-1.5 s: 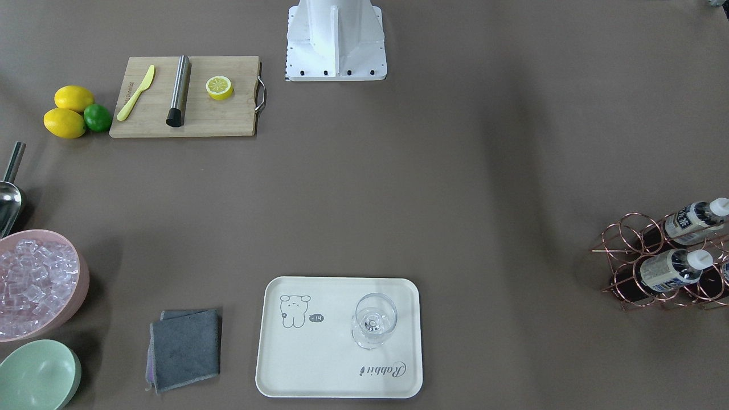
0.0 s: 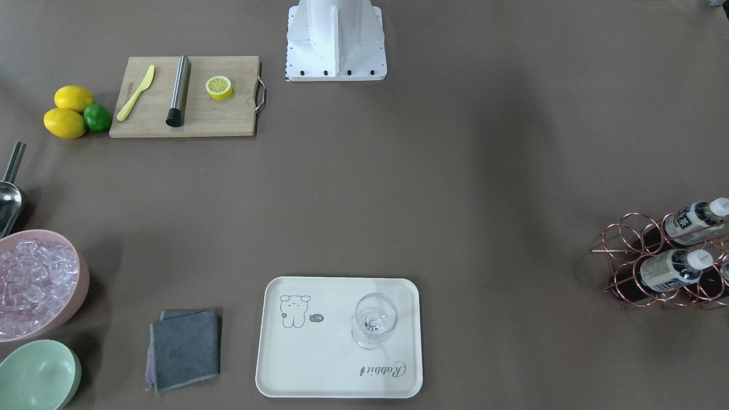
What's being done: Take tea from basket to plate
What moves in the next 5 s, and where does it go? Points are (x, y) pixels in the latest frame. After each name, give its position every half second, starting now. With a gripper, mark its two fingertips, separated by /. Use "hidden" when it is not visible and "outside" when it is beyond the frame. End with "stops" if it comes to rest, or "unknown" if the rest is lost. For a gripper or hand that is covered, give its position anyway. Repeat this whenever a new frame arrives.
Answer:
copper wire basket: (677, 260) (677, 260) (677, 260) (677, 260) (677, 260) (677, 260) (677, 260) (677, 260) (677, 260) (673, 254) (664, 241)
tea bottle with white cap: (663, 273) (663, 273) (663, 273) (663, 273) (663, 273) (663, 273) (663, 273) (663, 273) (663, 273) (659, 269) (650, 260)
tea bottle with white cap: (686, 226) (686, 226) (686, 226) (686, 226) (686, 226) (686, 226) (686, 226) (686, 226) (686, 226) (682, 220) (671, 208)
tea bottle with white cap: (727, 278) (727, 278) (727, 278) (727, 278) (727, 278) (727, 278) (727, 278) (727, 278) (727, 278) (726, 271) (723, 255)

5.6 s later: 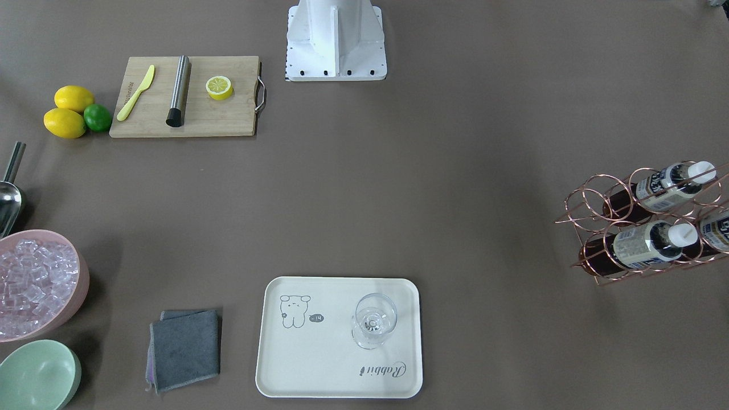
copper wire basket: (652, 224) (557, 204) (464, 184) (389, 166) (361, 159) (350, 155) stops
tea bottle with white cap: (638, 247) (530, 227) (426, 207) (350, 187) (321, 178) (309, 173) stops
tea bottle with white cap: (658, 191) (561, 175) (466, 159) (390, 144) (361, 137) (350, 133) stops
tea bottle with white cap: (719, 233) (617, 218) (518, 202) (436, 182) (406, 174) (393, 170) stops
robot's left gripper: outside (632, 162)/(624, 149) (489, 139)/(484, 128) (390, 117)/(387, 107) (349, 108)/(347, 99) (345, 109)/(344, 99) (345, 112)/(344, 102) stops
robot's right gripper: outside outside outside outside (24, 159)/outside (132, 156)/(84, 195) (221, 142)/(175, 175) (291, 133)/(247, 162) (315, 131)/(274, 158) (326, 142)/(287, 166) (325, 155)/(297, 172)

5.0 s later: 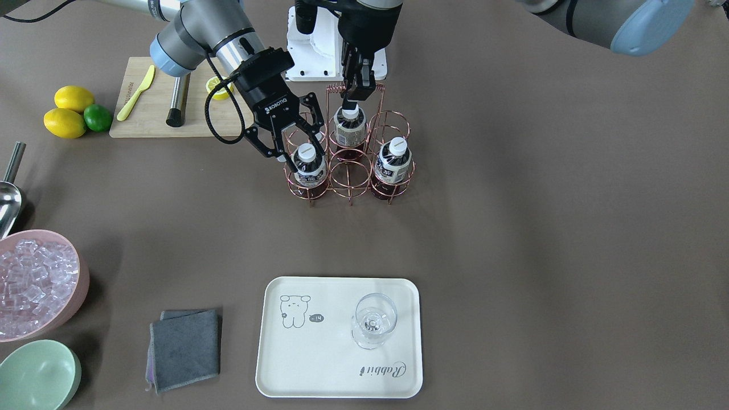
copper wire basket: (350, 151) (350, 150) (346, 157) (342, 160) stops
tea bottle with white cap: (309, 170) (310, 163) (293, 164) (262, 171) (233, 193) (243, 248) (253, 303) (266, 327) (283, 324) (290, 322) (293, 321)
robot's right gripper: (325, 154)/(296, 172) (324, 151)/(309, 161) (303, 148)/(287, 160) (273, 144)/(254, 158) (208, 172)/(184, 188) (136, 274)/(108, 290) (197, 325)/(173, 341) (282, 322)/(260, 334) (291, 320)/(270, 330) (295, 316)/(272, 328) (311, 291)/(256, 321)

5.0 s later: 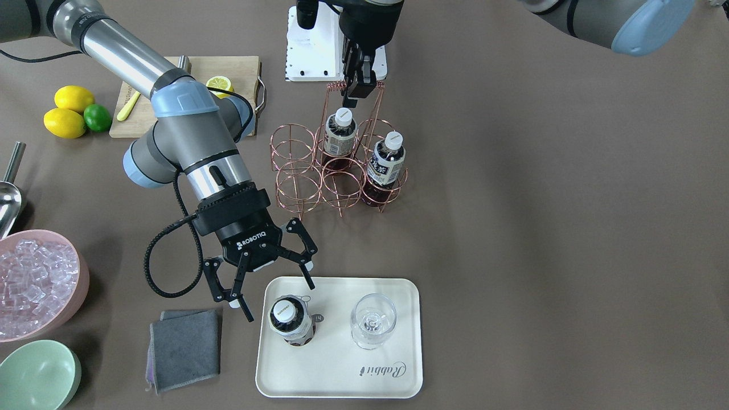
copper wire basket: (338, 161) (358, 162) (435, 192) (543, 235) (630, 270) (654, 274) (678, 277) (695, 280) stops
tea bottle with white cap: (338, 139) (359, 140) (438, 167) (547, 208) (637, 240) (666, 246) (695, 251) (715, 255) stops
tea bottle with white cap: (385, 169) (407, 179) (490, 212) (604, 257) (693, 293) (706, 297) (719, 302) (728, 305) stops
robot's left gripper: (348, 112)/(346, 103) (366, 113)/(363, 104) (449, 129)/(445, 119) (602, 182)/(595, 169) outside outside outside outside outside outside outside
robot's right gripper: (311, 293)/(257, 322) (257, 223)/(194, 249) (128, 183)/(63, 197) outside outside outside outside outside stops

